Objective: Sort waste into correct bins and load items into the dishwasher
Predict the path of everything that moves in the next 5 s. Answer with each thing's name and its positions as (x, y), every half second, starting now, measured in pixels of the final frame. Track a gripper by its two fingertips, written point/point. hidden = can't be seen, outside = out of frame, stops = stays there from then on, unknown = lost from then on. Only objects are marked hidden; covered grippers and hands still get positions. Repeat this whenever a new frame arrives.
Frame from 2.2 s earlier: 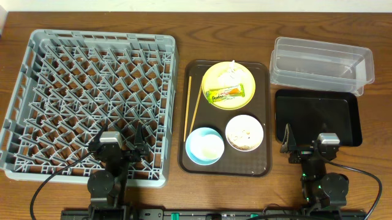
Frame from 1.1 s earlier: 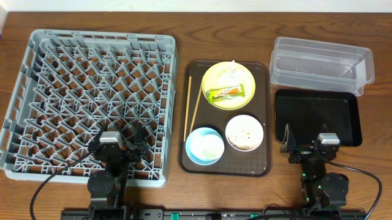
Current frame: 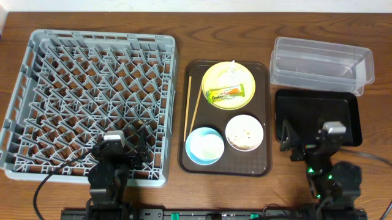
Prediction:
crumpled white napkin: (231, 75) (231, 75) (231, 75) (231, 75) (230, 75) (230, 75) hidden (289, 48) (303, 64) hidden (302, 67)
robot's right gripper: (285, 121)/(316, 120) (275, 93)/(307, 87) (253, 83)/(282, 74) (221, 57)/(245, 47) (219, 70)/(238, 66) (228, 80)/(231, 79) (244, 62)/(244, 62) (306, 48)/(306, 48) (299, 53)/(316, 57) (247, 62)/(268, 59) (225, 99)/(243, 81)

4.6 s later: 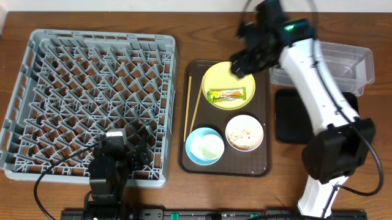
green snack wrapper: (227, 95) (227, 95) (227, 95) (226, 95) (225, 95) (225, 94) (236, 71) (277, 64) (309, 72) (301, 73) (295, 73)
robot's right gripper: (232, 72)/(254, 64) (226, 101)/(243, 82) (227, 103)/(240, 82) (226, 102)/(238, 82) (226, 103)/(237, 84) (227, 99)/(232, 91) (238, 87)/(238, 87) (296, 50)/(296, 50) (317, 61)/(317, 61) (305, 47)/(308, 52) (301, 60)/(302, 60)

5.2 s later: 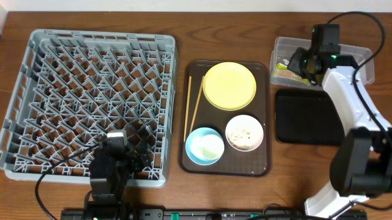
pinkish-white bowl: (244, 133) (244, 133) (244, 133) (244, 133) (244, 133) (244, 133) (244, 133) (244, 133) (248, 133) (251, 133) (255, 133)
robot's right gripper: (296, 66)/(296, 66) (289, 69)/(289, 69) (289, 66)/(293, 67) (267, 98)/(279, 99) (242, 123)/(251, 120) (238, 138)/(251, 131) (231, 144)/(240, 137) (234, 151)/(243, 145) (235, 153)/(243, 147) (238, 148)/(240, 147) (239, 140)/(239, 140)

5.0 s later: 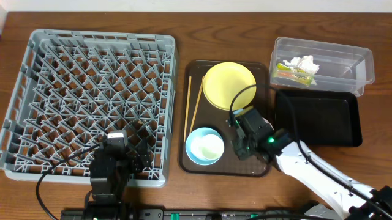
pinkish-white bowl: (255, 133) (264, 111) (297, 108) (295, 108) (305, 107) (315, 105) (323, 105) (330, 108) (331, 106) (294, 100) (261, 87)
rice food scraps: hidden hidden (301, 114) hidden hidden hidden (315, 126) (315, 125) stops
robot's right gripper: (239, 140)/(239, 140) (249, 111)/(249, 111) (287, 99)/(287, 99) (294, 98)/(294, 98) (313, 97)/(313, 97) (329, 93)/(329, 93) (337, 94)/(337, 94) (345, 95)/(345, 95) (346, 94)/(346, 94) (305, 89)/(305, 89) (241, 90)/(241, 90)

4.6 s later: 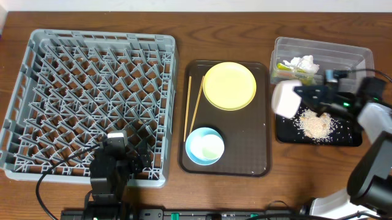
pinkish-white bowl: (287, 98) (255, 85) (234, 77) (230, 79) stops
pale greenish-white cup: (209, 146) (209, 146) (209, 146) (209, 146) (209, 146) (210, 145) (210, 145) (214, 139) (223, 118) (219, 115) (208, 107)
robot's left gripper: (115, 140)/(145, 139) (115, 140)/(145, 139) (115, 140)/(145, 139) (115, 140)/(145, 139) (115, 140)/(145, 139) (115, 140)/(145, 139) (115, 140)/(145, 139) (115, 141)/(145, 139) (114, 140)/(144, 134) (145, 116)/(169, 115) (177, 102)/(186, 111)
robot's right gripper: (292, 89)/(292, 89) (234, 92)/(234, 92) (221, 79)/(221, 79) (215, 90)/(219, 88) (216, 107)/(229, 100) (218, 134)/(226, 130) (222, 141)/(223, 140) (223, 136)/(223, 136) (234, 115)/(234, 115) (231, 111)/(231, 111) (220, 101)/(220, 101)

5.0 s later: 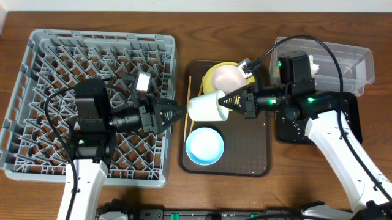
pale greenish-white cup: (208, 107) (206, 106) (205, 104) (205, 103) (205, 104) (203, 103) (194, 98) (184, 93) (156, 96) (131, 101) hidden
robot's left gripper: (177, 102)/(186, 111) (187, 104)/(191, 115) (200, 108)/(204, 119) (201, 102)/(205, 114) (201, 100)/(206, 111) (206, 100)/(211, 110) (206, 99)/(211, 110) (191, 93)/(196, 100) (147, 97)/(159, 95) (98, 118)/(119, 110) (97, 129)/(117, 122)
robot's right gripper: (220, 101)/(220, 101) (216, 98)/(216, 98) (215, 97)/(215, 97) (215, 97)/(215, 97) (215, 97)/(215, 97) (215, 98)/(215, 98) (215, 99)/(215, 97) (220, 98)/(221, 94) (231, 106)/(236, 105) (243, 115)/(251, 113) (243, 114)/(251, 113)

